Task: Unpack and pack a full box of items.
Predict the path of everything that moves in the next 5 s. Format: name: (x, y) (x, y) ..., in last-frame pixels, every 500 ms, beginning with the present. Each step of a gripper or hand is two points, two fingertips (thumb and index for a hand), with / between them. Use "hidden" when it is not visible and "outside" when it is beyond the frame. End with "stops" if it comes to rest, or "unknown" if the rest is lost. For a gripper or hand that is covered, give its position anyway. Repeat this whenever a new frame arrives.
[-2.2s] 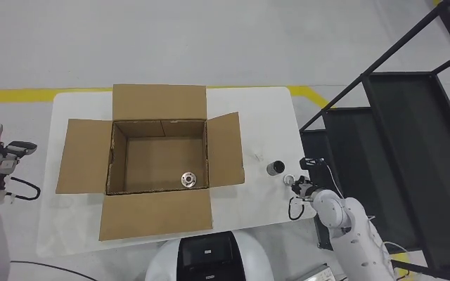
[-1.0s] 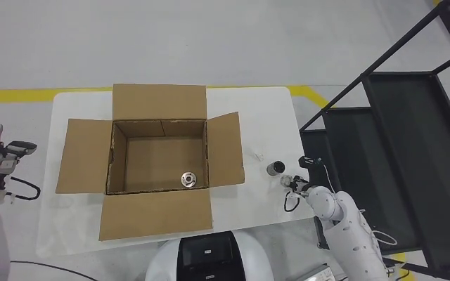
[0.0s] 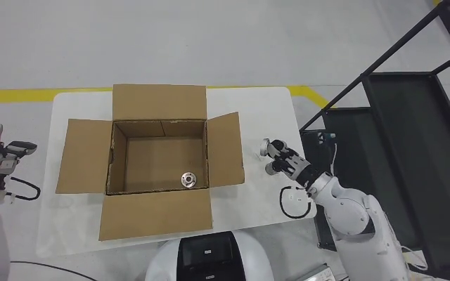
silver metal ring: (265, 148) (204, 158) (172, 162) (166, 162) stops
dark metal cylinder: (274, 167) (274, 167) hidden hidden (274, 167) (274, 167) (274, 167) (276, 165) (268, 144) (224, 139) hidden
robot's right gripper: (266, 145)/(267, 145) (204, 152)/(205, 152) (171, 170)/(197, 148) (252, 147)/(284, 133) (268, 166)/(302, 159) (261, 165)/(294, 161) (264, 163)/(285, 161) (267, 160)/(282, 158) (271, 135)/(289, 131) (199, 146)/(216, 133) (162, 159)/(176, 145)

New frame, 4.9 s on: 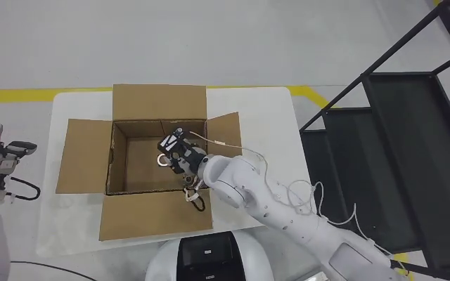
robot's left gripper: (28, 139)/outside (28, 139)/outside (28, 139)/outside (28, 139)/outside (39, 144)/(26, 128) (79, 143)/(56, 127) (102, 147)/(63, 138) (127, 147)/(104, 133) (123, 148)/(100, 137) (101, 139)/(62, 131) (95, 138)/(55, 131)
robot's right gripper: (164, 159)/(178, 144) (150, 175)/(161, 160) (143, 172)/(158, 155) (131, 173)/(162, 139) (169, 183)/(196, 149) (244, 149)/(266, 141) (222, 171)/(235, 157) (178, 192)/(194, 173) (174, 194)/(195, 176) (207, 195)/(227, 174) (195, 242)/(211, 216)

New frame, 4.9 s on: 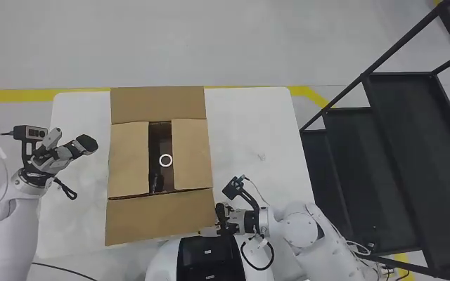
cardboard box: (160, 160) (158, 157) (156, 153) (155, 151) (155, 151) (153, 152) (150, 157) stops
robot's left gripper: (95, 137)/(55, 131) (90, 138)/(49, 131) (74, 137)/(17, 137) (113, 151)/(90, 145) (109, 153)/(82, 148) (113, 156)/(89, 151) (110, 152)/(85, 148) (113, 147)/(91, 144) (118, 140)/(106, 131) stops
robot's right gripper: (199, 235)/(217, 211) (190, 230)/(201, 206) (181, 207)/(199, 189) (191, 190)/(211, 170) (200, 143)/(219, 130) (192, 124)/(208, 119) (195, 145)/(199, 128) (189, 176)/(197, 155) (191, 174)/(201, 152) (208, 187)/(214, 155) (214, 211)/(221, 176)

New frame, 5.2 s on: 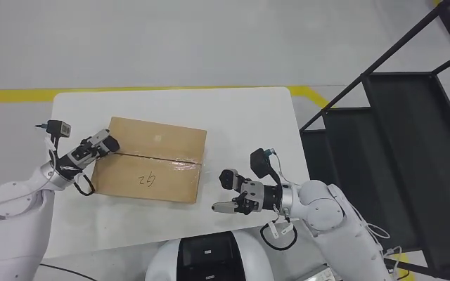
robot's right gripper: (214, 212)/(221, 176) (214, 211)/(222, 176) (208, 218)/(222, 195) (199, 184)/(211, 184) (198, 165)/(205, 168) (197, 171)/(205, 163) (186, 174)/(198, 160) (176, 177)/(190, 161) (163, 173)/(181, 158) (155, 170)/(175, 158) (159, 175)/(175, 158)

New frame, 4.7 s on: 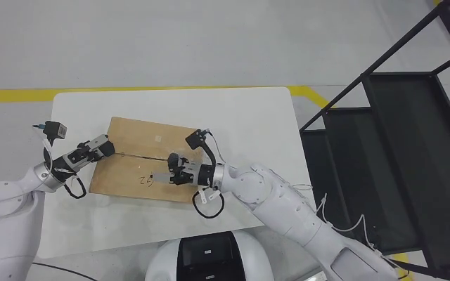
robot's left gripper: (111, 145)/(105, 137) (111, 145)/(105, 137) (111, 145)/(105, 137) (111, 145)/(105, 137) (112, 146)/(107, 137) (113, 147)/(110, 138) (111, 146)/(107, 137) (112, 147)/(108, 138) (111, 147)/(107, 139) (110, 144)/(98, 134) (95, 138)/(87, 124)
robot's right gripper: (152, 178)/(169, 161) (165, 171)/(181, 156) (171, 163)/(189, 154) (181, 148)/(181, 148) (175, 148)/(175, 147) (164, 157)/(164, 157) (157, 161)/(157, 161) (156, 155)/(156, 155) (156, 159)/(156, 159) (148, 157)/(166, 151) (147, 158)/(171, 145)

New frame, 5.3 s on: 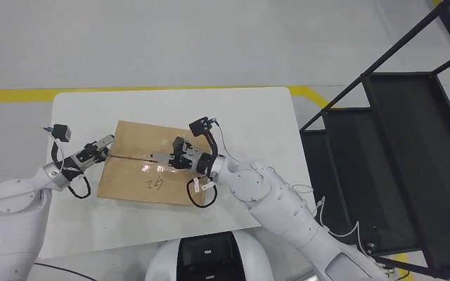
cardboard box: (157, 164) (174, 171) (181, 174) (181, 174) (181, 174) (179, 173) (177, 173) stops
robot's left gripper: (113, 149)/(112, 137) (131, 153)/(132, 143) (127, 150)/(126, 139) (115, 148)/(112, 136) (119, 149)/(117, 137) (119, 150)/(117, 137) (118, 150)/(115, 138) (118, 150)/(115, 138) (112, 150)/(107, 137) (107, 150)/(102, 137) (120, 148)/(109, 140)
robot's right gripper: (151, 158)/(176, 143) (177, 160)/(199, 148) (183, 160)/(203, 149) (184, 151)/(184, 151) (169, 164)/(170, 164) (166, 163)/(166, 163) (163, 166)/(164, 165) (140, 176)/(170, 152) (123, 188)/(154, 160) (107, 188)/(140, 160) (140, 184)/(168, 164)

